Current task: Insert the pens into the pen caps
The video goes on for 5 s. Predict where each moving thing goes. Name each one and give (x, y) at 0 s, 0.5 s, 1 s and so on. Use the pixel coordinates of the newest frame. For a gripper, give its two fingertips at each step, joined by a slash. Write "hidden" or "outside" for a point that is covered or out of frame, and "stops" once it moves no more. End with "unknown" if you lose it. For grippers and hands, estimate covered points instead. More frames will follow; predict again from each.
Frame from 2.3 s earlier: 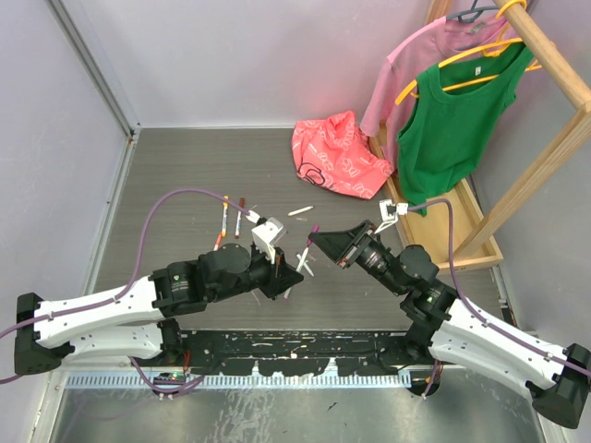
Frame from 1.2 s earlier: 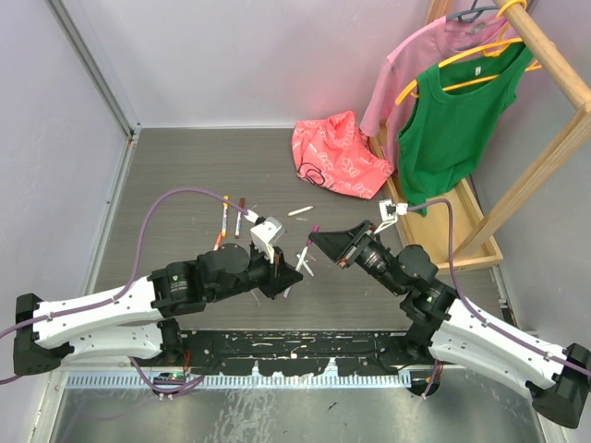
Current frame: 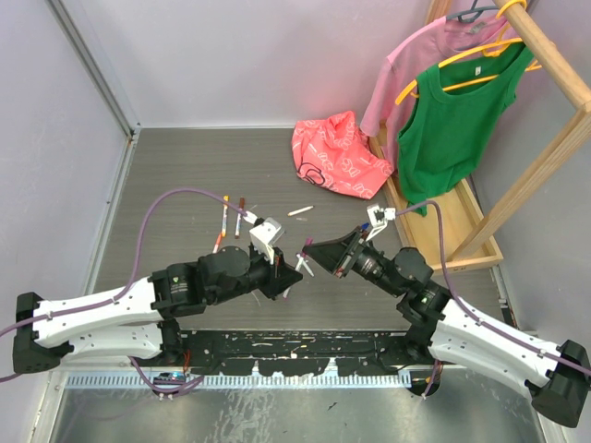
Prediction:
white pen with purple tip: (295, 271) (297, 265) (300, 262) (304, 266) (303, 266) (300, 266) (288, 274) (273, 282) (259, 289) (258, 290) (271, 270)
purple pen cap: (306, 247) (305, 240) (308, 236) (313, 240) (311, 240) (307, 241) (295, 251) (282, 262) (269, 271) (269, 272) (279, 250)
robot's left gripper: (298, 270)/(299, 271) (301, 264)/(302, 265) (305, 260)/(306, 261) (308, 264)/(309, 265) (308, 263)/(309, 264) (303, 261)/(304, 262) (292, 269)/(293, 270) (275, 278)/(276, 280) (262, 286)/(263, 287) (260, 289)/(261, 290) (274, 266)/(275, 267)
robot's right gripper: (304, 248)/(305, 247) (302, 255)/(305, 252) (315, 233)/(325, 227) (305, 224)/(316, 220) (306, 228)/(310, 226) (300, 230)/(302, 229) (286, 246)/(289, 245) (273, 258)/(276, 258) (263, 267)/(266, 267) (264, 271)/(267, 271) (270, 241)/(273, 240)

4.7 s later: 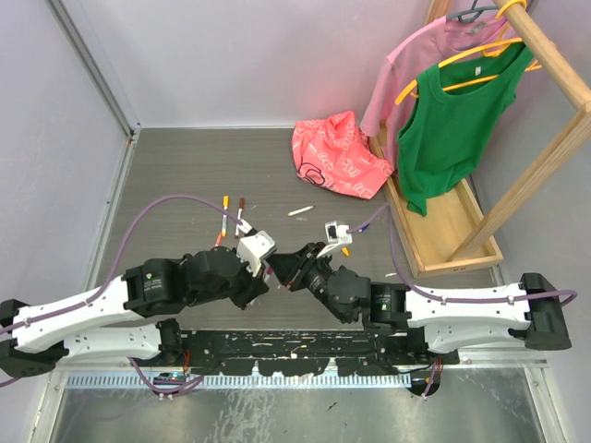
white pen with purple tip: (261, 283) (278, 261) (289, 249) (275, 244) (261, 239) (257, 220) (255, 221) stops
purple pen cap: (272, 265) (284, 240) (290, 224) (276, 220) (263, 215) hidden hidden hidden hidden hidden (258, 203)
robot's left gripper: (265, 281)/(266, 282) (282, 258)/(283, 259) (293, 246)/(294, 248) (287, 252)/(288, 253) (261, 237)/(263, 238) (257, 218)/(259, 218) (255, 222)/(256, 222) (254, 216)/(255, 216) (250, 220)/(254, 220) (249, 219)/(256, 220) (243, 188)/(257, 188)
robot's right gripper: (266, 260)/(269, 260) (276, 231)/(279, 230) (278, 230)/(287, 225) (309, 239)/(322, 233) (302, 270)/(324, 262) (306, 280)/(332, 274) (312, 281)/(341, 276) (318, 283)/(348, 278) (319, 283)/(349, 279) stops

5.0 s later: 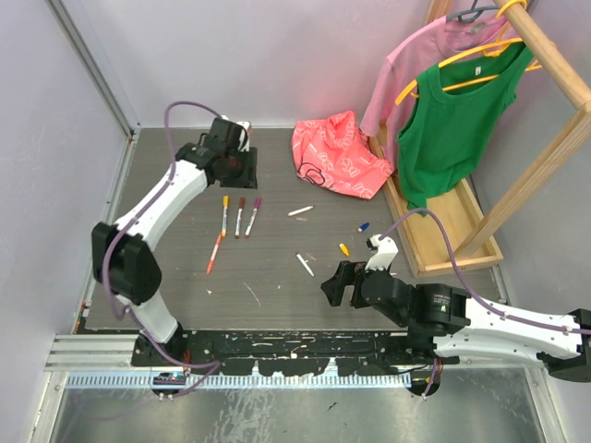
white pen with blue tip: (305, 265) (305, 265) (305, 265) (305, 265) hidden hidden (304, 265) (300, 254) (296, 243) (282, 237) (267, 232)
robot's left gripper: (241, 186)/(255, 186) (206, 224)/(223, 225) (198, 242)/(215, 243) (198, 241)/(216, 244) (198, 241)/(217, 244) (198, 241)/(217, 244) (198, 241)/(217, 244) (203, 242)/(221, 245) (213, 246)/(230, 247) (225, 243)/(239, 243) (229, 236)/(242, 235)
robot's right gripper: (323, 285)/(353, 282) (321, 286)/(351, 282) (319, 289)/(348, 284) (310, 269)/(335, 263) (302, 274)/(317, 268) (304, 273)/(313, 269) (306, 269)/(308, 268) (298, 250)/(300, 248) (297, 246)/(299, 243) (292, 240)/(292, 236) (275, 232)/(273, 229)

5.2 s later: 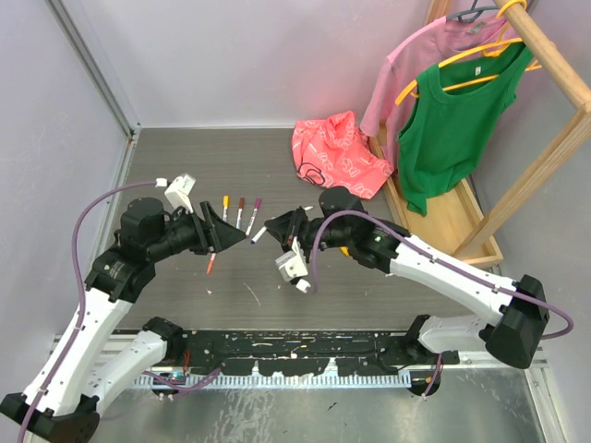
white pen with blue tip: (262, 231) (254, 231) (248, 229) (246, 231) (244, 229) (239, 227) (250, 232) (259, 237) (263, 238) (265, 241) (268, 246)
robot's left gripper: (231, 234)/(243, 233) (234, 233)/(246, 232) (240, 237)/(247, 237) (245, 238)/(246, 238) (238, 236)/(239, 236) (235, 233)/(236, 234) (242, 235)/(243, 236) (258, 246)/(260, 247) (259, 244)/(261, 245) (260, 245)/(262, 246) (259, 246)/(267, 250)
robot's right gripper: (266, 228)/(264, 226) (251, 235)/(249, 233) (249, 228)/(247, 226) (249, 231)/(246, 228) (266, 250)/(260, 231) (270, 232)/(285, 213) (277, 215)/(290, 219) (274, 223)/(281, 230) (267, 227)/(272, 232) (266, 232)/(267, 233) (270, 239)/(271, 240)

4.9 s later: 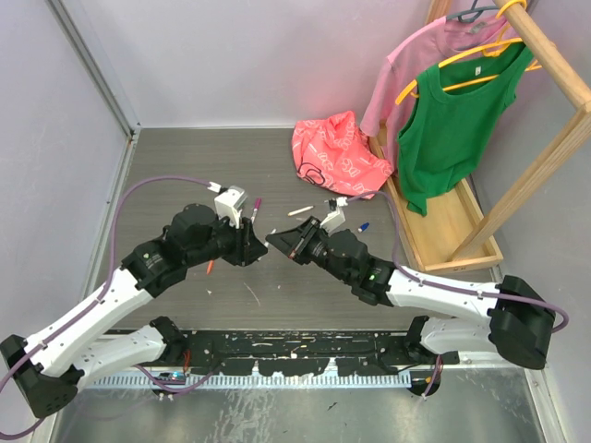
white pen with blue tip: (267, 245) (266, 249) (253, 249) (242, 250) (233, 255) (225, 261) (218, 265) stops
robot's left gripper: (258, 244)/(266, 249) (268, 248)/(272, 250) (266, 248)/(267, 249) (240, 249)/(241, 250) (229, 256)/(230, 257) (221, 264)/(223, 265) stops
robot's right gripper: (268, 237)/(269, 238) (270, 243)/(271, 243) (271, 241)/(280, 243) (297, 242)/(312, 242) (310, 248)/(326, 245) (332, 240)/(349, 237) (353, 215)/(374, 220) (354, 214)/(371, 221) (359, 223)/(371, 229) (363, 225)/(366, 226) (347, 210)/(350, 211)

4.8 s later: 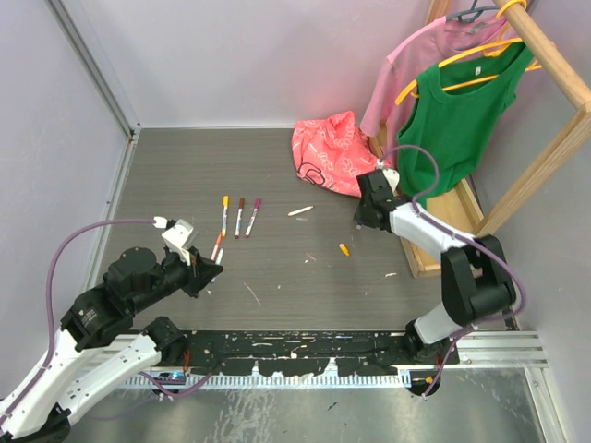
blue pen cap: (360, 224) hidden (297, 271) hidden hidden hidden hidden hidden (312, 293) hidden hidden
robot's right gripper: (360, 219)/(363, 220) (314, 224)/(317, 224) (293, 273)/(293, 269) (305, 295)/(303, 292) (311, 296)/(309, 294) (312, 299)/(306, 293) (303, 297)/(295, 283) (300, 263)/(307, 252) (306, 256)/(315, 256) (309, 280)/(321, 286) (308, 282)/(320, 289)

